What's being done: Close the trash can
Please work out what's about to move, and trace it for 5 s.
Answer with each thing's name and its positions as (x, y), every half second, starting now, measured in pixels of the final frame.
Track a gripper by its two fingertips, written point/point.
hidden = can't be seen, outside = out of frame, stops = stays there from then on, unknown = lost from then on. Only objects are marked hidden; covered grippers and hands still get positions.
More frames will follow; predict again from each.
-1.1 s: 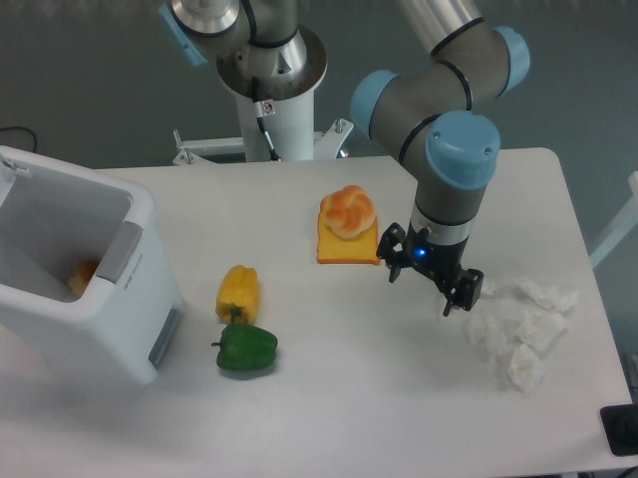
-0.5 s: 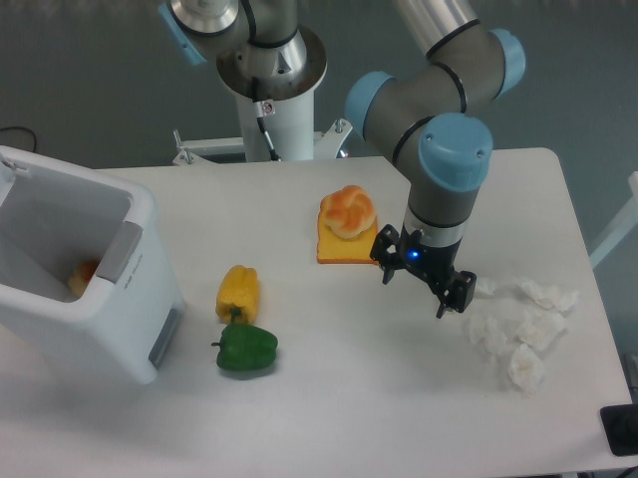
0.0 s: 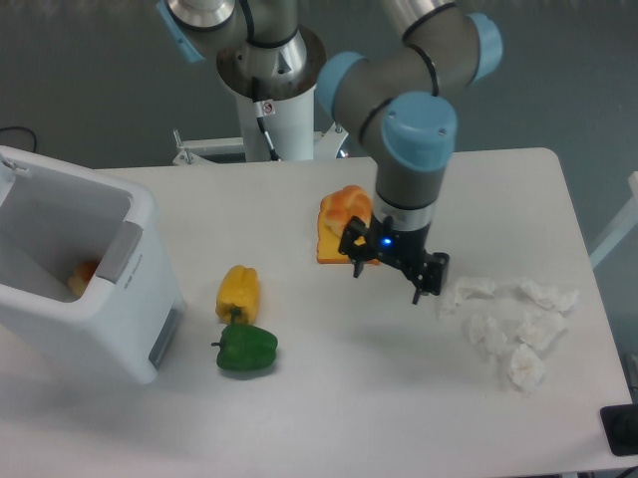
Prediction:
gripper: (416, 296)/(361, 273) (366, 271)/(307, 249) (280, 183)/(220, 160) (210, 129)/(149, 105) (142, 116)/(76, 88) (60, 113)/outside (27, 129)/outside (12, 153)/outside (17, 154)/outside (46, 157)/outside (82, 163)/(7, 140)

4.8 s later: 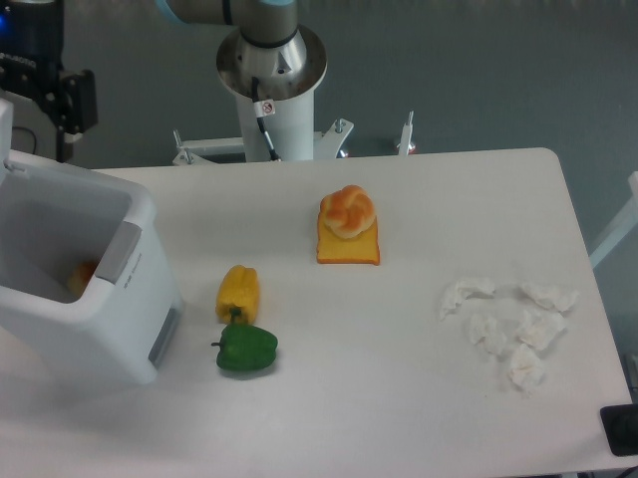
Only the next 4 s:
white trash can lid: (2, 154) (14, 187) (30, 212) (39, 221) (43, 226) stops
gripper: (62, 157)/outside (106, 173)/(30, 153) (135, 209)/(60, 191) (138, 228)/(64, 211) (147, 242)/(73, 226) (160, 256)/(87, 241) (165, 254)/(91, 240) (240, 248)/(165, 237) (371, 281)/(300, 266)

